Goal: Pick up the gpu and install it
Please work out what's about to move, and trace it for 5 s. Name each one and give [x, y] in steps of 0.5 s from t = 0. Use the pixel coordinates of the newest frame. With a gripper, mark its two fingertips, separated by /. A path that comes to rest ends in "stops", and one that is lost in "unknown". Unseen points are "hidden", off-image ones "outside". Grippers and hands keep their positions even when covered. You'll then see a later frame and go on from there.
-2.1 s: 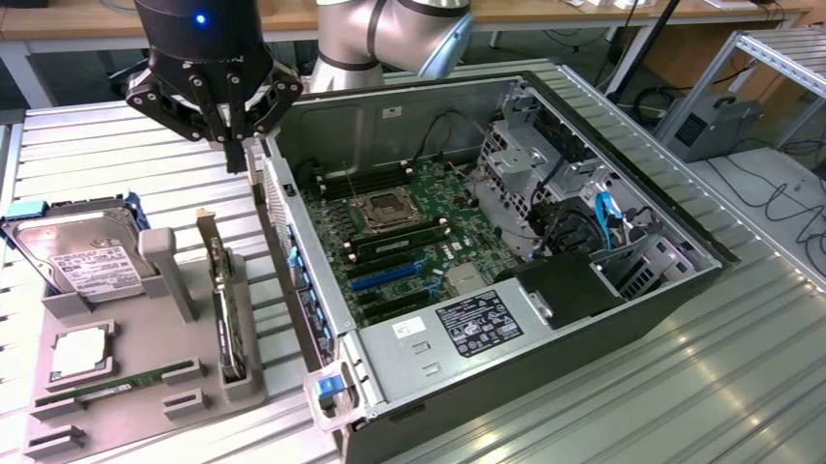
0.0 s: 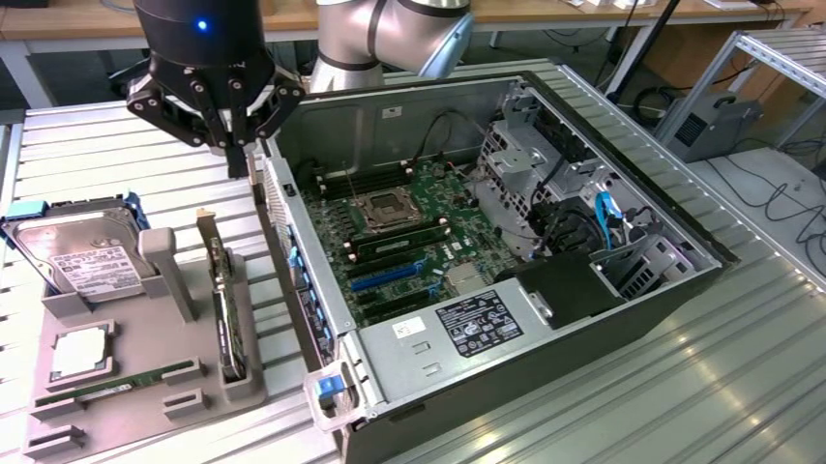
black robot gripper: [234, 177]/[243, 175] [234, 178]/[244, 177] [234, 179]/[244, 178] [234, 179]/[244, 178] [234, 183]/[244, 182] [239, 205]/[249, 204] [243, 220]/[253, 219] [246, 232]/[256, 230] [247, 237]/[257, 235] [248, 242]/[259, 240] [250, 247]/[260, 245]

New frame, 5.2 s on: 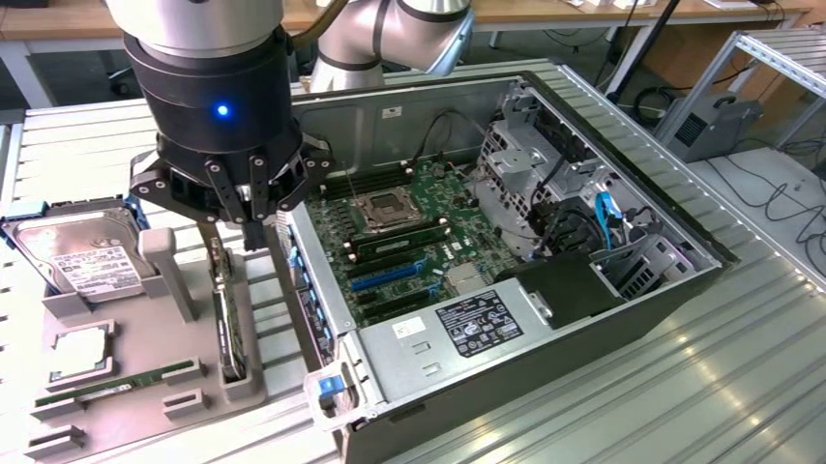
black robot gripper: [250, 249]/[261, 247] [249, 249]/[263, 247] [247, 250]/[265, 247] [245, 250]/[267, 246] [236, 252]/[276, 243] [231, 253]/[279, 243] stops

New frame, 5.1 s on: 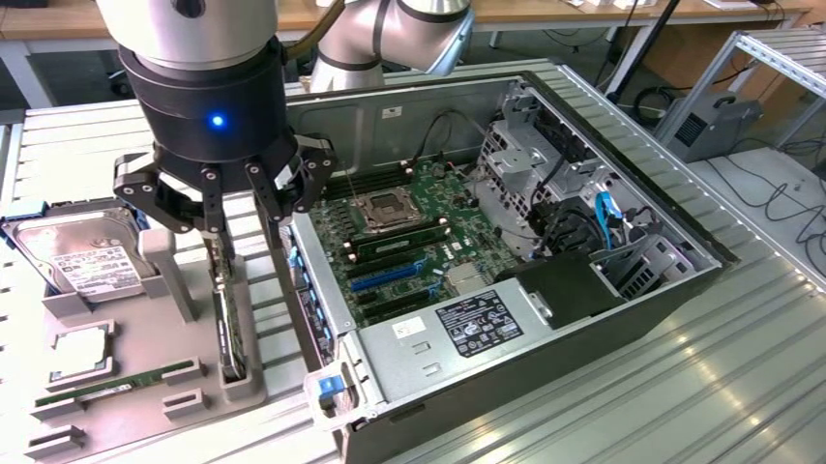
black robot gripper: [228, 258]/[277, 249] [229, 259]/[278, 250] [229, 260]/[278, 250] [230, 261]/[279, 251] [230, 264]/[279, 255] [231, 269]/[280, 260] [232, 274]/[281, 266] stops

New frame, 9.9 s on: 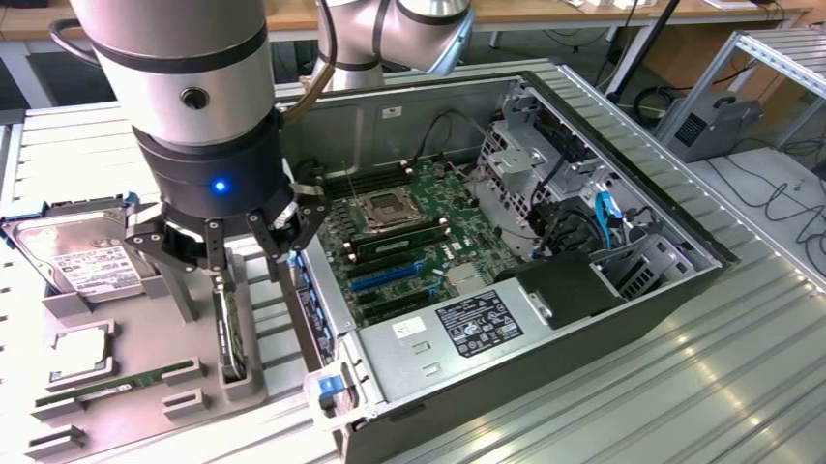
black robot gripper: [226, 290]/[275, 280] [226, 291]/[275, 280] [226, 292]/[275, 281] [225, 292]/[274, 282] [225, 293]/[274, 284] [225, 294]/[274, 285] [224, 295]/[273, 286] [223, 297]/[272, 288] [222, 302]/[271, 293] [221, 308]/[270, 298] [219, 310]/[268, 301]

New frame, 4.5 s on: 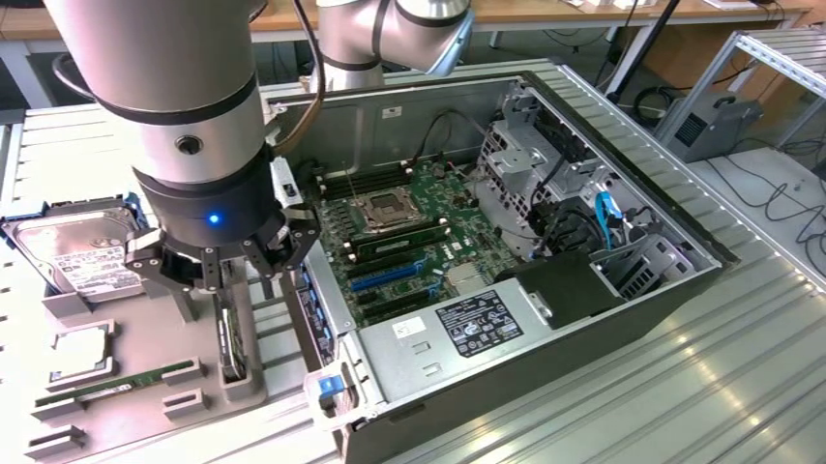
black robot gripper: [221, 308]/[270, 298] [219, 310]/[268, 301] [218, 311]/[267, 302] [217, 312]/[266, 303] [215, 313]/[264, 304] [213, 313]/[262, 304] [211, 314]/[261, 305] [208, 315]/[259, 306] [205, 316]/[256, 307] stops

